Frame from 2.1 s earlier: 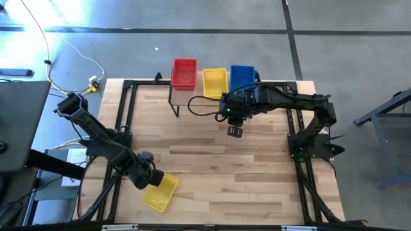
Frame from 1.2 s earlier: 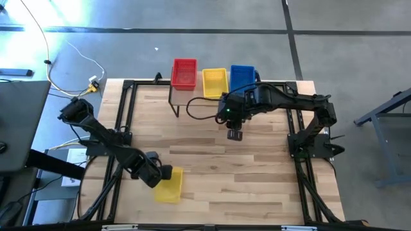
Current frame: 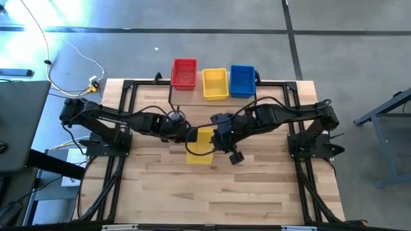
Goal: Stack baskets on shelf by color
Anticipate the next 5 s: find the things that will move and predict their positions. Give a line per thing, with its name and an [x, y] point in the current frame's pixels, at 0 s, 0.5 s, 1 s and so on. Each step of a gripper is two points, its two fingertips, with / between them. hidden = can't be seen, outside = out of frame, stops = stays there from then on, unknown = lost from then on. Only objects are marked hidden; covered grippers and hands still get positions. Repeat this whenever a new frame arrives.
yellow plastic basket: [200, 146] [200, 143] [199, 140] [199, 137] [203, 138] [203, 136] [207, 133] [210, 126] [211, 105] [211, 77] [211, 71]
robot's left gripper: [192, 138]/[192, 138] [190, 132]/[190, 132] [189, 132]/[189, 132] [189, 134]/[189, 134] [194, 136]/[194, 136] [194, 133]/[195, 133] [192, 133]/[194, 133] [191, 125]/[193, 124] [185, 112]/[187, 112] [179, 104]/[181, 105] [179, 104]/[180, 105]
robot's right gripper: [214, 149]/[212, 144] [205, 152]/[203, 148] [204, 157]/[202, 152] [207, 159]/[205, 154] [210, 154]/[208, 150] [210, 151]/[210, 151] [210, 148]/[210, 148] [217, 143]/[217, 143] [216, 123]/[216, 123] [214, 90]/[214, 90] [217, 86]/[217, 86]

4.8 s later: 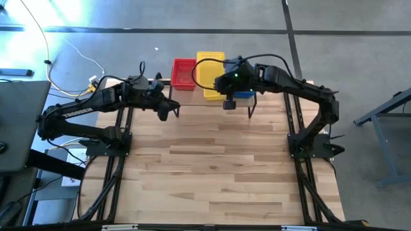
yellow plastic basket: [211, 69] [211, 74] [211, 77] stops
robot's left gripper: [179, 104]/[180, 105] [178, 99]/[179, 100] [176, 95]/[178, 96] [176, 95]/[178, 96] [177, 98]/[179, 99] [173, 111]/[173, 114] [163, 128]/[162, 131] [167, 136]/[166, 139] [168, 138]/[167, 141] [168, 136]/[168, 139] [168, 135]/[168, 137]
robot's right gripper: [214, 86]/[214, 86] [218, 88]/[218, 88] [217, 90]/[217, 90] [215, 87]/[215, 87] [214, 88]/[215, 82] [208, 90]/[210, 85] [200, 88]/[202, 82] [231, 72]/[233, 65] [250, 77]/[253, 71] [257, 87]/[259, 81] [258, 112]/[259, 108]

